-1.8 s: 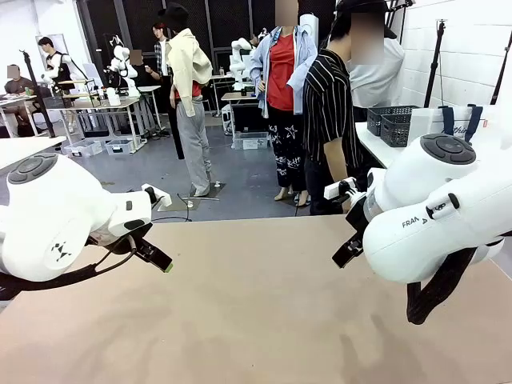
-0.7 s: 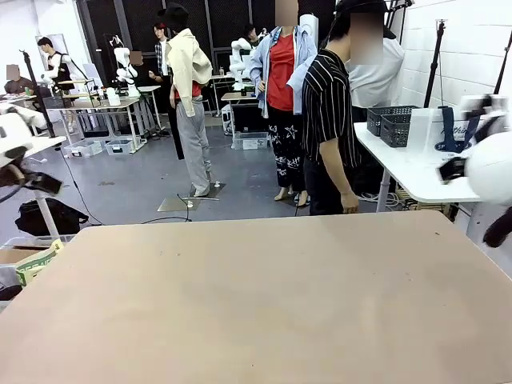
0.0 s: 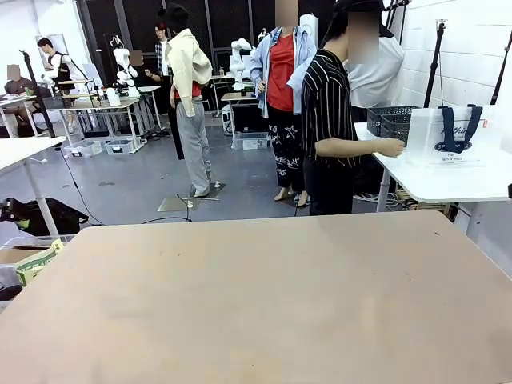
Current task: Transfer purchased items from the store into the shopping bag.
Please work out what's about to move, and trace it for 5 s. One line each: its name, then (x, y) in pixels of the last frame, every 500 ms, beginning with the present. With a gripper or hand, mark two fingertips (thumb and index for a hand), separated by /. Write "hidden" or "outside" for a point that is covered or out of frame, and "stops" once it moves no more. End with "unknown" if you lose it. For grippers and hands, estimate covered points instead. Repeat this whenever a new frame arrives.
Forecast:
translucent shopping bag with navy handles: (450, 135) (452, 135) (440, 129) (411, 124) (375, 129) (328, 141) (279, 168) (263, 203) (268, 230) (272, 258) (274, 258)
hand on the left: (402, 142)/(404, 146) (415, 135)/(425, 139) (404, 127)/(415, 131) (369, 122)/(380, 125) (330, 126)/(340, 128) (287, 134)/(296, 137) (254, 144)/(255, 150) (251, 156)/(247, 164) (257, 174)/(253, 182) (262, 193)/(259, 200) (241, 218)/(235, 224)
hand on the right: outside outside outside (346, 182)/(348, 188) (340, 187)/(342, 192) (328, 197)/(330, 203) (324, 211)/(327, 217) (328, 219)/(332, 225) (327, 220)/(331, 227) (326, 222)/(330, 228) (322, 222)/(326, 228)
robot's left gripper: (23, 225)/outside (12, 222)/outside stops

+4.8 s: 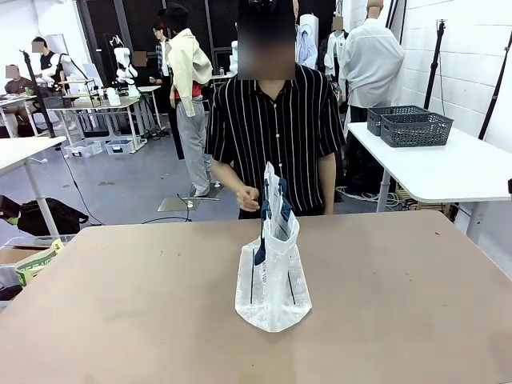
hand on the left: (257, 193)/(258, 203) (236, 220)/(231, 226) (229, 222)/(225, 229) (228, 222)/(224, 229) (231, 223)/(227, 229) (254, 223)/(251, 229) (296, 218)/(292, 225) outside outside outside outside
hand on the right: (324, 222)/(328, 228) (319, 221)/(323, 228) (314, 221)/(318, 227) (314, 220)/(318, 227) (314, 216)/(318, 223) (322, 211)/(326, 216) (322, 198)/(324, 202) (335, 176)/(330, 178) (350, 156)/(346, 161) outside outside
robot's left gripper: (13, 223)/outside (13, 223)/outside (13, 223)/outside (85, 181)/(48, 177) (198, 169)/(171, 165) (197, 170)/(170, 166) (259, 148)/(234, 147) (272, 175)/(252, 175) (281, 180)/(259, 179) (277, 189)/(256, 189) (277, 191)/(256, 191)
robot's right gripper: outside outside outside (486, 160)/(444, 160) (362, 136)/(331, 139) (363, 139)/(333, 143) (338, 160)/(307, 166) (314, 182)/(283, 190) (304, 201)/(273, 209) stops

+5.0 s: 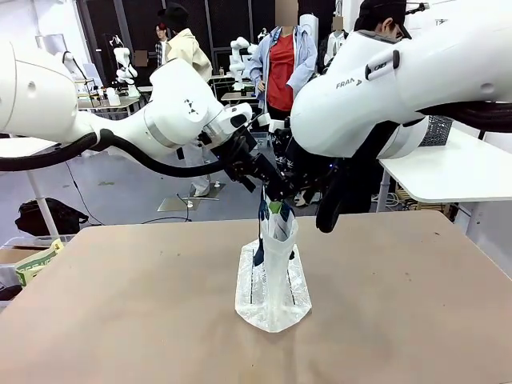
translucent shopping bag with navy handles: (274, 258) (274, 257) (274, 256) (258, 247) (242, 238) (229, 236) (223, 246) (220, 251) stops
dark gray plastic basket: (416, 130) (413, 133) (410, 137) (406, 137) (402, 138) (394, 139) (380, 140) (358, 148) (326, 163) (313, 181) (314, 200)
robot's left gripper: (277, 191)/(256, 191) (274, 195)/(256, 193) (269, 197)/(261, 196) (263, 195)/(262, 195) (209, 190)/(208, 190) (144, 212)/(143, 212) (163, 203)/(162, 203) (183, 201)/(183, 201) stops
robot's right gripper: (305, 202)/(273, 209) (307, 204)/(277, 212) (297, 210)/(285, 214) (292, 212)/(291, 212) (306, 212)/(305, 212) (296, 209)/(295, 210) (275, 215)/(274, 216) (261, 220)/(260, 220) stops

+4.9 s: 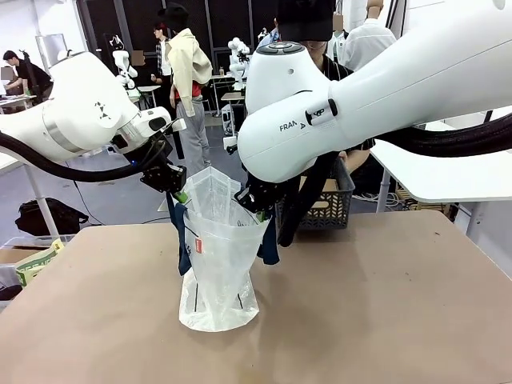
dark gray plastic basket: (314, 195) (317, 217) (319, 227) stops
brown notebook: (314, 192) (315, 215) (318, 228) (318, 228) (318, 228) (318, 226) (318, 225) (322, 221) (320, 208) hidden hidden
hand on the left: outside outside outside outside outside outside outside (296, 200)/(289, 207) (306, 179)/(302, 186) (243, 98)/(236, 94) (229, 106)/(223, 99)
hand on the right: (341, 154)/(345, 172) (336, 168)/(346, 186) (341, 186)/(352, 201) (341, 186)/(352, 201) (341, 186)/(353, 201) (341, 186)/(355, 204) (341, 186)/(358, 207) stops

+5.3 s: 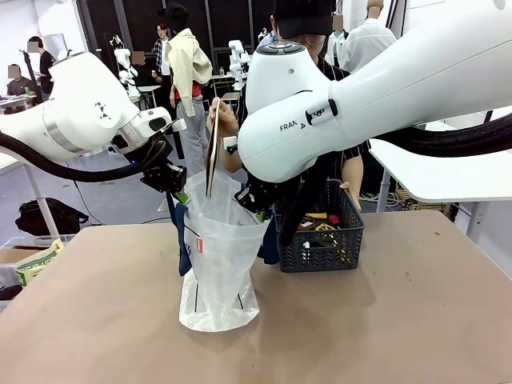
brown notebook: (213, 148) (226, 234) hidden hidden hidden hidden hidden hidden hidden hidden hidden
red and yellow screwdriver: (306, 226) (306, 226) (306, 226) (306, 226) (306, 226) (307, 226) (308, 214) (257, 181) (229, 183) (233, 216) hidden
hand on the left: (220, 111)/(214, 102) (221, 121)/(212, 128) outside outside (302, 216)/(296, 222) (308, 219)/(302, 224) (315, 210)/(308, 216) (265, 170)/(253, 172) (235, 170)/(217, 175) (237, 188)/(219, 190) (283, 199)/(272, 202)

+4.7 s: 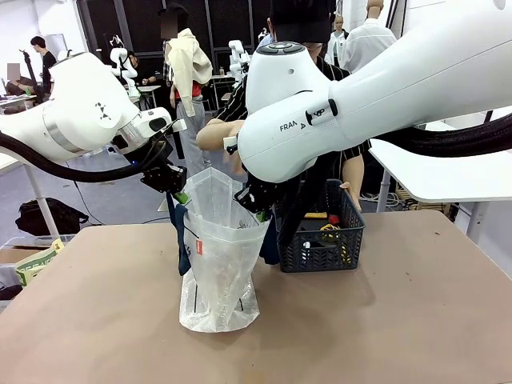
black tool with white tip: (323, 244) (323, 244) (323, 244) (321, 230) (299, 177) (230, 161) hidden hidden hidden hidden hidden
hand on the left: (238, 170)/(226, 162) (314, 218)/(302, 229) (326, 233)/(317, 245) (321, 223)/(314, 234) (296, 176)/(287, 180) (233, 171)/(223, 158) outside outside (324, 215)/(314, 219) (330, 214)/(318, 215) (337, 228)/(325, 233)

